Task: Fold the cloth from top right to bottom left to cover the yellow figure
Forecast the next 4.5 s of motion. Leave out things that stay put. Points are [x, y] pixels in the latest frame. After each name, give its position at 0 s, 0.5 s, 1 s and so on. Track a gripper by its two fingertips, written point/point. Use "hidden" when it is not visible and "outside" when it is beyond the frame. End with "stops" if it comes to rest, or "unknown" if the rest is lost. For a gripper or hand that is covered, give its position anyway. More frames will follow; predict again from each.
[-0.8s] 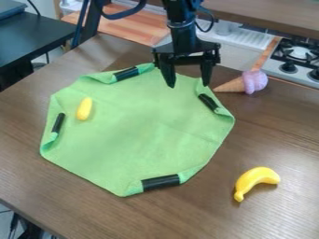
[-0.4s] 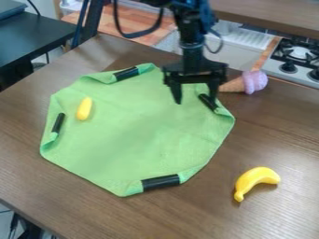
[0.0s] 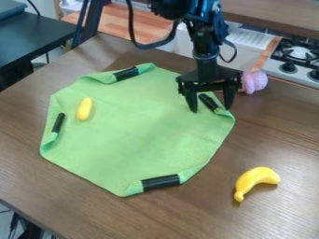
green cloth with black taped corners: [136, 128] [136, 128] [136, 128] [137, 127] [135, 127] [126, 126] [116, 125] [110, 124] [106, 123] [102, 122]
black robot gripper: [194, 112]/[227, 110] [202, 111]/[234, 107] [206, 109]/[239, 104] [208, 107]/[221, 105] [196, 99]/[204, 97] [162, 94]/[170, 92] [128, 88]/[136, 86] [102, 86]/[110, 84] [81, 85]/[90, 83] [65, 84]/[74, 82]

